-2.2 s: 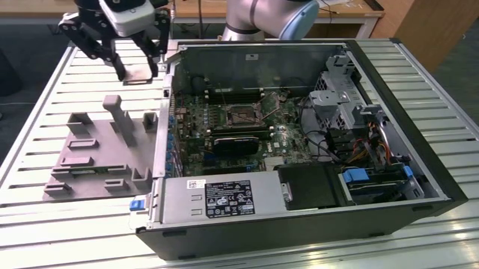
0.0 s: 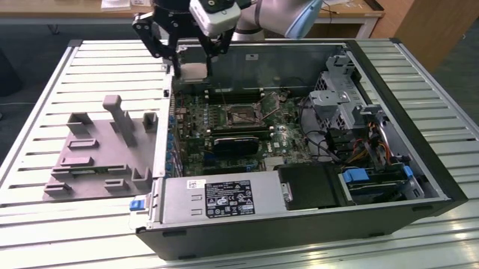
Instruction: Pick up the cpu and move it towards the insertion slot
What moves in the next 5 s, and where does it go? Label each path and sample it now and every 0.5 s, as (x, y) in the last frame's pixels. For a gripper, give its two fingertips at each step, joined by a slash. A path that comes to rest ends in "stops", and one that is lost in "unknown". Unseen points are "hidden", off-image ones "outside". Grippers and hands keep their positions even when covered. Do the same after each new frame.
square silver CPU: (193, 72) (204, 72) (218, 72) (233, 71) (245, 71) (255, 70) (260, 69) (261, 67) (260, 64) (259, 62) (258, 60)
gripper: (215, 78)/(188, 80) (228, 78)/(201, 80) (241, 78)/(215, 80) (254, 78)/(228, 79) (267, 78)/(241, 79) (278, 78)/(252, 79) (282, 76)/(257, 77) (281, 73)/(257, 74) (280, 71)/(256, 72) (278, 68)/(254, 69) (277, 65)/(254, 66)

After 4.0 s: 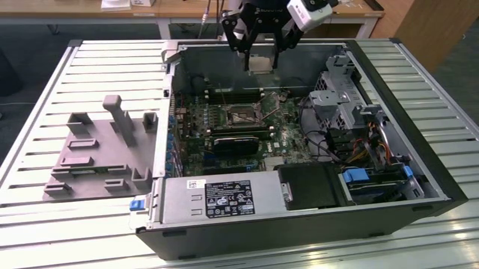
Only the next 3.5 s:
square silver CPU: (260, 64) (259, 62) (258, 60) (257, 59) (256, 58) (255, 56) stops
gripper: (280, 71)/(256, 72) (278, 68)/(254, 69) (277, 65)/(254, 66) (277, 64)/(254, 65) (275, 62)/(252, 63) (273, 60)/(251, 61) (271, 58)/(249, 59) (269, 57)/(247, 59)

